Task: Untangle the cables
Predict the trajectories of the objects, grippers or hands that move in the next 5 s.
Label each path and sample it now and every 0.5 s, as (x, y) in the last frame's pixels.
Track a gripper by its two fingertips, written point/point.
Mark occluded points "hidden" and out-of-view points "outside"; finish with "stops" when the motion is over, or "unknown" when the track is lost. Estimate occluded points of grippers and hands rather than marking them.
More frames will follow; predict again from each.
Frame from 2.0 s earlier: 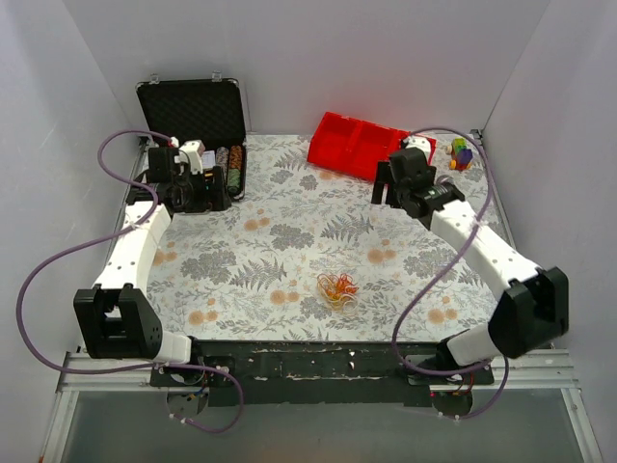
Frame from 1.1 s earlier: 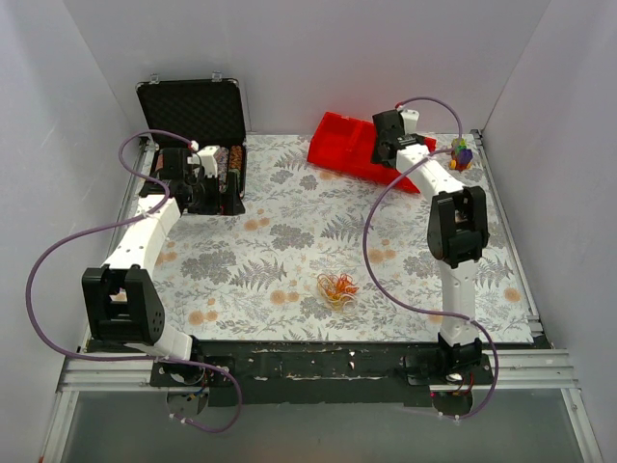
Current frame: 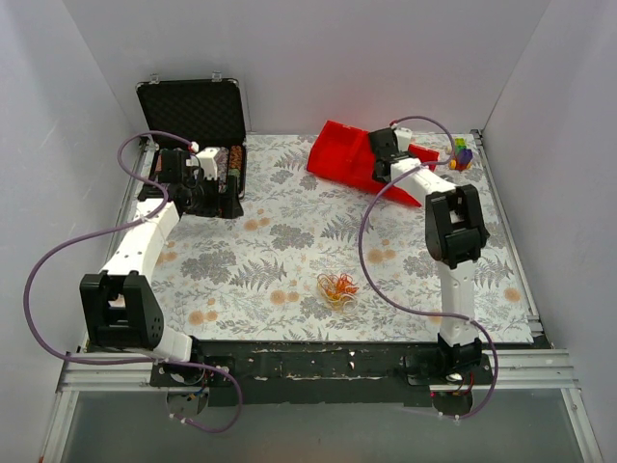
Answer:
red three-compartment tray: (371, 163) (342, 206) (336, 217) (333, 224) stops
white cable: (336, 290) (336, 290) (336, 290) (336, 290) (336, 290) (336, 290) (336, 289) (332, 286) (325, 282) (319, 280) (320, 252)
white cable: (335, 292) (335, 292) (335, 292) (335, 292) (335, 292) (335, 292) (335, 292) (333, 290) (327, 288) (321, 290) (318, 286)
orange cable: (339, 287) (339, 287) (339, 287) (339, 287) (339, 287) (339, 287) (339, 288) (337, 288) (330, 286) (324, 289) (320, 285)
yellow cable: (335, 293) (335, 293) (335, 293) (335, 293) (335, 293) (335, 293) (335, 293) (333, 294) (326, 291) (320, 293) (316, 288)
robot's left gripper: (214, 210)/(243, 212) (209, 214)/(239, 219) (220, 220)/(249, 230) (283, 253)/(302, 278) (307, 261)/(316, 282) (324, 271)/(327, 286) (328, 276)/(328, 277) (325, 265)/(326, 266) (324, 265)/(324, 266) (322, 261)/(323, 262) (319, 213)/(319, 215)
robot's right gripper: (384, 178)/(390, 180) (360, 222)/(366, 223) (350, 238)/(357, 239) (346, 229)/(369, 232) (361, 261)/(381, 261) (354, 270)/(373, 269) (350, 275)/(368, 274) (344, 283)/(364, 280) (324, 278)/(344, 266) (307, 275)/(325, 263) (317, 290)/(328, 284)

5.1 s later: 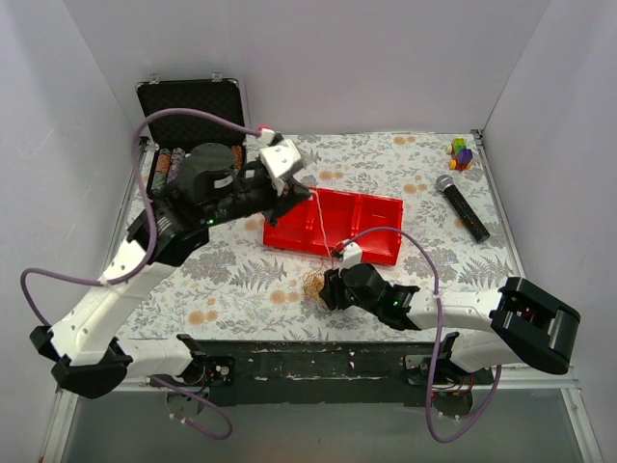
white cable: (321, 246) (279, 197) (273, 213) (301, 297) (301, 297) (301, 297) (301, 297) (301, 297) (291, 270) (282, 244) (280, 232)
white cable: (317, 285) (308, 264) (298, 266) (305, 299) (305, 299) (305, 299) (305, 299) (305, 299) (296, 285) (286, 271) (281, 272)
orange cable: (319, 284) (303, 261) (284, 266) (293, 307) (293, 307) (293, 307) (293, 307) (293, 307) (287, 285) (282, 266) (277, 266)
yellow cable: (315, 287) (320, 277) (322, 282) (319, 286) (319, 286) (319, 286) (319, 286) (319, 286) (307, 285) (293, 283) (286, 285)
robot's left gripper: (311, 192)/(312, 193) (233, 80)/(237, 82) (244, 112)/(253, 120) (289, 174)/(299, 189) (282, 257)/(294, 286) (261, 259)/(280, 282) (258, 269)/(275, 290) (267, 287)/(271, 293) (277, 245)/(277, 246) (280, 234)/(281, 235) (277, 207)/(277, 208)
robot's right gripper: (319, 293)/(330, 287) (325, 299)/(336, 294) (329, 297)/(346, 289) (319, 280)/(340, 265) (321, 287)/(340, 273) (320, 288)/(339, 274) (320, 289)/(339, 275) (318, 289)/(337, 276) (298, 286)/(317, 271) (269, 275)/(288, 258) (272, 269)/(285, 259)

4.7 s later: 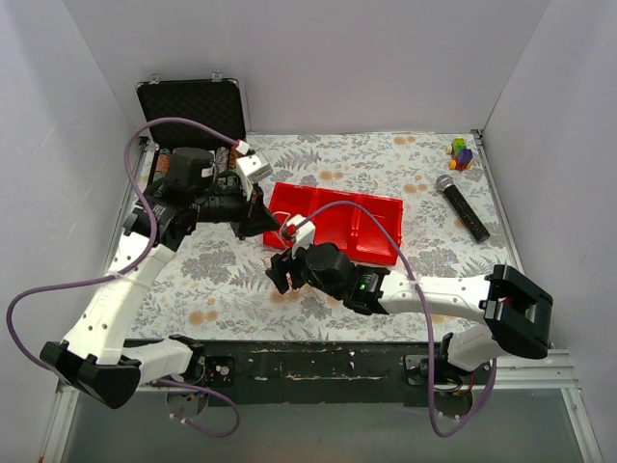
white cable: (281, 241) (279, 225) (270, 196) (198, 140) (187, 133) (219, 160) (238, 175) (241, 176) (232, 174) stops
white cable: (283, 268) (280, 275) (289, 269) (236, 234) (210, 241) (236, 268) (254, 280) stops
orange cable: (281, 264) (274, 268) (282, 244) (227, 202) (214, 217) (247, 249) (264, 256) stops
yellow cable: (288, 282) (284, 287) (296, 290) (245, 271) (206, 286) (226, 301) (241, 307) stops
robot's left gripper: (280, 224)/(280, 225) (272, 193)/(273, 195) (240, 127)/(242, 129) (154, 38)/(156, 40) (163, 40)/(167, 42) (219, 86)/(223, 91) (244, 108)/(248, 112) (247, 112)/(250, 117) (231, 107)/(234, 109) (228, 99)/(231, 103) (238, 107)/(241, 112)
robot's right gripper: (266, 270)/(285, 255) (291, 278)/(296, 274) (316, 295)/(320, 293) (337, 303)/(339, 302) (306, 286)/(321, 276) (281, 271)/(298, 252) (268, 258)/(285, 233) (255, 245)/(272, 222) (282, 254)/(285, 251) (292, 269)/(307, 252) (264, 248)/(281, 226)

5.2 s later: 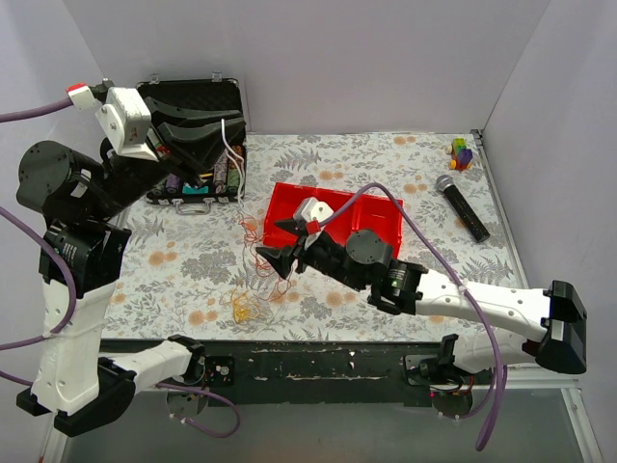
white cable: (237, 176) (239, 178) (228, 173) (210, 168) (206, 168) (212, 164) (199, 167) (150, 169) (142, 162) (223, 158) (254, 159)
white cable: (255, 283) (258, 286) (262, 293) (270, 301) (273, 303) (273, 303) (275, 301) (276, 299) stops
orange cable: (263, 257) (272, 264) (281, 274) (299, 294) (308, 306) (310, 307) (307, 306) (309, 305) (312, 305) (318, 304) (328, 301)
robot's left gripper: (241, 112)/(245, 117) (243, 117)/(246, 122) (228, 106)/(231, 111) (180, 62)/(184, 64) (187, 63)/(192, 67) (205, 63)/(209, 67) (190, 56)/(194, 60) (101, 16)/(105, 18) (97, 27)/(101, 29) (212, 50)/(215, 51) (260, 68)/(262, 69)
robot's right gripper: (256, 247)/(273, 223) (257, 232)/(257, 232) (276, 253)/(276, 253) (316, 273)/(316, 273) (320, 282)/(333, 271) (268, 288)/(280, 270) (237, 284)/(249, 268) (263, 293)/(269, 286) (281, 290)/(287, 284) (289, 280)/(302, 268) (324, 251)/(340, 242)

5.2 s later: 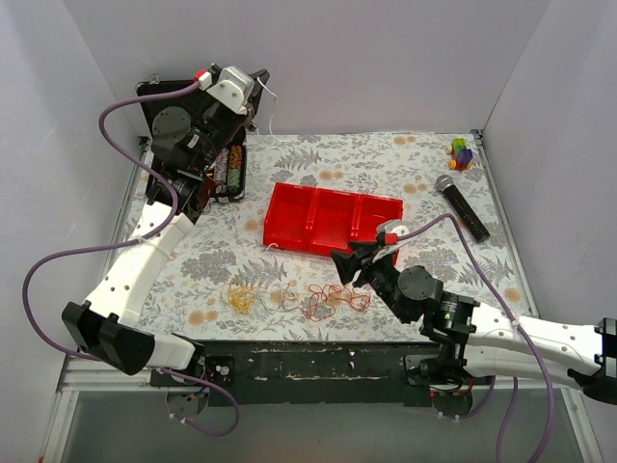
white cable: (264, 159) (271, 170) (277, 180) (286, 177) (296, 172) (295, 198) (295, 207) (293, 211) (291, 216) (290, 221) (290, 223)
robot's left gripper: (267, 71)/(269, 72) (269, 69)/(271, 70) (286, 88)/(287, 90) (295, 76)/(296, 77) (304, 83)/(305, 84) (310, 118)/(311, 119) (305, 165)/(306, 166) (285, 157)/(286, 158) (278, 165)/(279, 166) (297, 187)/(298, 188) (293, 204)/(295, 206)
robot's right gripper: (331, 250)/(348, 242) (338, 251)/(355, 243) (343, 253)/(360, 246) (345, 254)/(362, 247) (345, 254)/(362, 247) (348, 256)/(365, 249) (351, 252)/(370, 246) stops

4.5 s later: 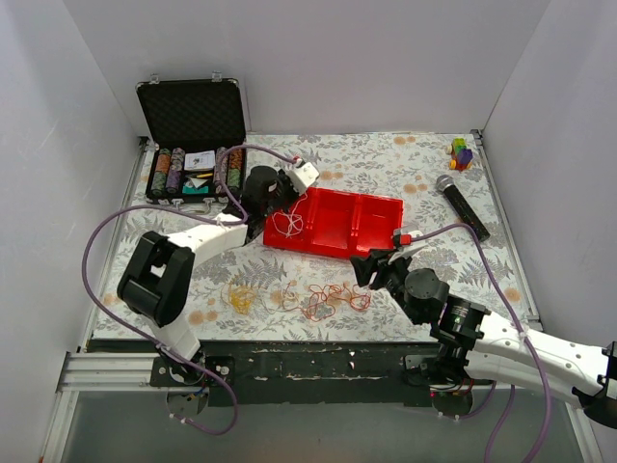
white cable: (281, 298) (281, 298) (281, 298) (281, 298) (281, 298) (281, 298) (282, 295) (287, 280) (296, 248) (304, 213) (305, 193)
robot's left gripper: (297, 186)/(298, 188) (293, 204)/(295, 206) (293, 182)/(309, 201) (294, 206)/(304, 223) (280, 276)/(282, 297) (275, 279)/(275, 298) (272, 286)/(272, 291) (292, 249)/(293, 250) (295, 217)/(296, 219) (298, 175)/(299, 177) (293, 151)/(294, 153)
robot's right gripper: (351, 255)/(369, 249) (353, 254)/(371, 248) (350, 256)/(368, 250) (350, 258)/(367, 252) (342, 265)/(360, 258) (337, 268)/(354, 260) (336, 267)/(353, 260) (327, 274)/(344, 266) (321, 288)/(337, 279) (331, 299)/(340, 294) (332, 290)/(346, 282)

